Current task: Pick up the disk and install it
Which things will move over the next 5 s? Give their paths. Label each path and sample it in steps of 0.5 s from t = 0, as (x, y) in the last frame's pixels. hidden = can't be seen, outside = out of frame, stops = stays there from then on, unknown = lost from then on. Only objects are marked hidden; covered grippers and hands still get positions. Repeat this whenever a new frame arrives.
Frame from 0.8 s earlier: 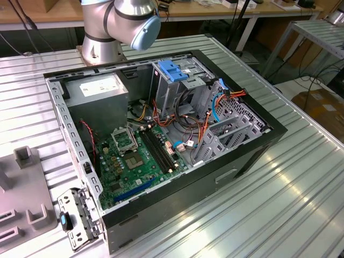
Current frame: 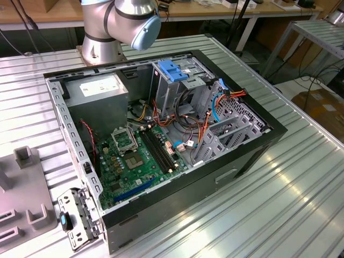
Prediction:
hard disk in blue caddy: hidden hidden hidden hidden (3, 87) (4, 82) (5, 76) (6, 70) (6, 65) (7, 61) (9, 59)

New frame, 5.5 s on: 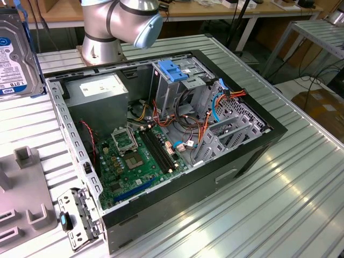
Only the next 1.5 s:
hard disk in blue caddy: (11, 57) (14, 56) (19, 55) (23, 54)

